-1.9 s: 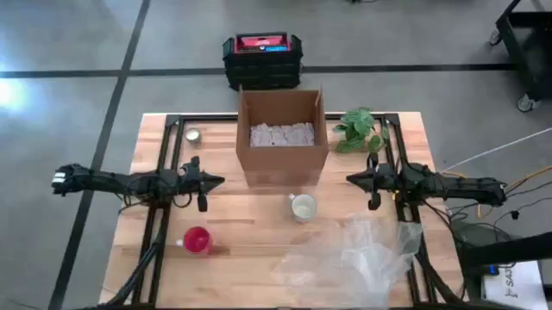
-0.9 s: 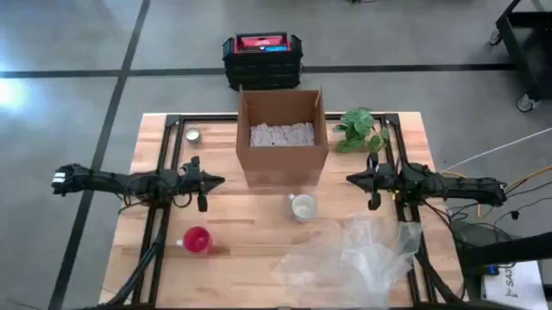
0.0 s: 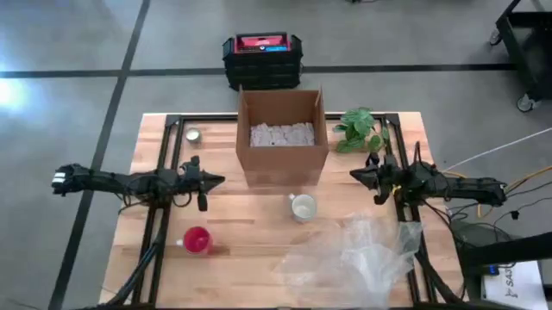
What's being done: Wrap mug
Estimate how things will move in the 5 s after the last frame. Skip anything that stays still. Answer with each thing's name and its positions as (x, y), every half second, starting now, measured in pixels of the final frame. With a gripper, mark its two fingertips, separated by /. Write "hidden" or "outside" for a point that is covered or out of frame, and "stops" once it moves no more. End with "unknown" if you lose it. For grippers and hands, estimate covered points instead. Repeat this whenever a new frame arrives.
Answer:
white mug: (303, 208) (303, 208) (303, 208) hidden hidden hidden hidden hidden hidden (358, 175) (358, 175)
left gripper: (225, 178)/(225, 179) (222, 164)/(222, 165) (246, 182)/(246, 184) (248, 188)/(248, 190) (245, 189)/(245, 191) (250, 192)/(250, 194) (257, 196)/(257, 197) (263, 199)/(263, 201) (262, 186)/(263, 188) (262, 189)/(262, 191) (263, 204)/(263, 205)
right gripper: (349, 172)/(349, 174) (353, 170)/(353, 171) (323, 193)/(327, 202) (302, 207)/(307, 217) (303, 211)/(305, 217) (318, 201)/(318, 205) (334, 187)/(334, 192) (350, 174)/(349, 178) (348, 193)/(348, 200) (339, 230)/(339, 239) (322, 264)/(323, 270)

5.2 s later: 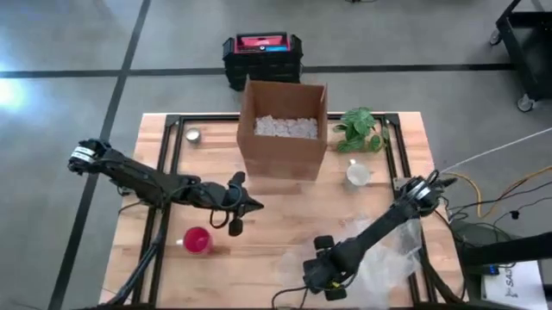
clear bubble wrap sheet: (348, 261) (340, 258) (316, 229) (301, 228) (294, 234) (291, 234) (291, 235) (294, 238) (300, 243) stops
left gripper: (264, 206)/(264, 208) (260, 204)/(260, 206) (248, 191)/(247, 195) (240, 188)/(239, 192) (241, 189)/(241, 191) (245, 194)/(245, 196) (252, 208)/(252, 211) (257, 217)/(257, 220) (260, 221)/(260, 223) (268, 223)/(268, 225) (279, 223)/(278, 227)
right gripper: (316, 270)/(317, 274) (311, 246)/(311, 249) (302, 210)/(302, 213) (282, 226)/(281, 229) (266, 242)/(266, 244) (286, 238)/(286, 244) (299, 236)/(299, 242) (301, 243)/(300, 248) (306, 256)/(306, 261) (314, 257)/(314, 261) (324, 249)/(324, 252)

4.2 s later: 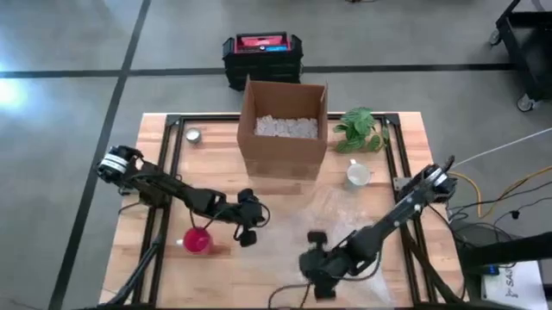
clear bubble wrap sheet: (302, 245) (302, 245) (302, 246) (302, 247) (307, 253) (308, 256) (308, 256) (306, 253) (295, 246) stops
left gripper: (261, 222)/(261, 225) (272, 223)/(272, 226) (283, 223)/(282, 227) (283, 231)/(282, 235) (257, 279)/(255, 285) (249, 303)/(247, 308) (253, 293)/(251, 296) (261, 268)/(260, 271) (265, 235)/(264, 238) (263, 236)/(262, 238) (261, 238)/(260, 241)
right gripper: (308, 262)/(309, 266) (318, 254)/(318, 257) (328, 246)/(327, 249) (336, 239)/(335, 242) (336, 239)/(336, 241) (333, 226)/(331, 231) (329, 224)/(328, 230) (330, 235)/(329, 240) (343, 236)/(342, 241) (362, 195)/(359, 205) (358, 174)/(356, 183)

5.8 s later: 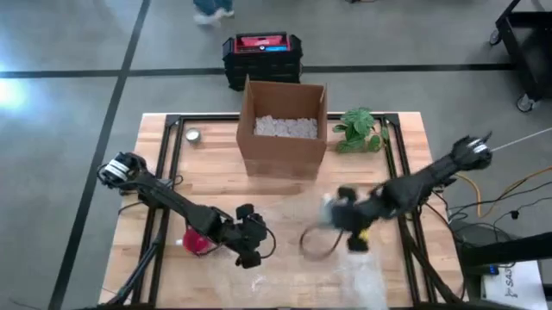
white mug: (333, 211) (292, 232) stops
clear bubble wrap sheet: (292, 244) (289, 245) (289, 245) (289, 245) (289, 245) (289, 245) (285, 245) (277, 250) (271, 252) stops
left gripper: (259, 239)/(258, 241) (254, 240)/(253, 243) (253, 241)/(252, 244) (253, 241)/(252, 244) (253, 241)/(253, 244) (256, 240)/(255, 243) (257, 240)/(256, 242) (261, 237)/(260, 240) (277, 228)/(277, 230) (284, 230)/(284, 233) (285, 232)/(285, 234)
right gripper: (335, 216)/(336, 220) (292, 239)/(294, 243) (287, 239)/(291, 246) (315, 222)/(316, 235) (346, 209)/(341, 218) (340, 213)/(337, 219) (330, 216)/(329, 219) (300, 231)/(300, 233) (285, 236)/(285, 239) (287, 231)/(288, 237) (306, 220)/(306, 230)

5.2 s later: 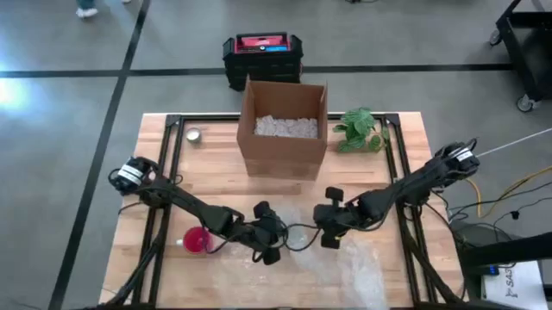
left gripper: (285, 232)/(285, 234) (284, 232)/(284, 234) (278, 241)/(277, 246) (284, 245)/(283, 249) (287, 242)/(287, 245) (284, 234)/(284, 237) (282, 232)/(282, 238) (280, 233)/(280, 241) (283, 234)/(283, 238) stops
right gripper: (315, 216)/(315, 227) (291, 231)/(291, 236) (284, 234)/(284, 237) (283, 233)/(283, 236) (285, 231)/(285, 236) (290, 228)/(291, 238) (281, 234)/(281, 237) (279, 232)/(279, 235) (280, 231)/(280, 234) (283, 217)/(284, 226) (282, 222)/(283, 230)

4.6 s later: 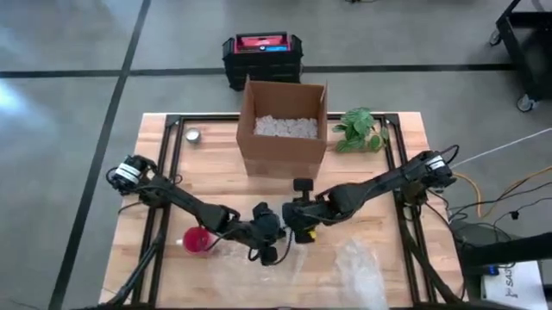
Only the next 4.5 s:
right gripper: (285, 212)/(285, 222) (281, 225)/(282, 232) (279, 231)/(279, 233) (279, 231)/(279, 233) (293, 237)/(295, 243) (288, 237)/(289, 241) (285, 235)/(286, 238) (292, 242)/(294, 249) (289, 238)/(290, 242) (281, 233)/(282, 237)

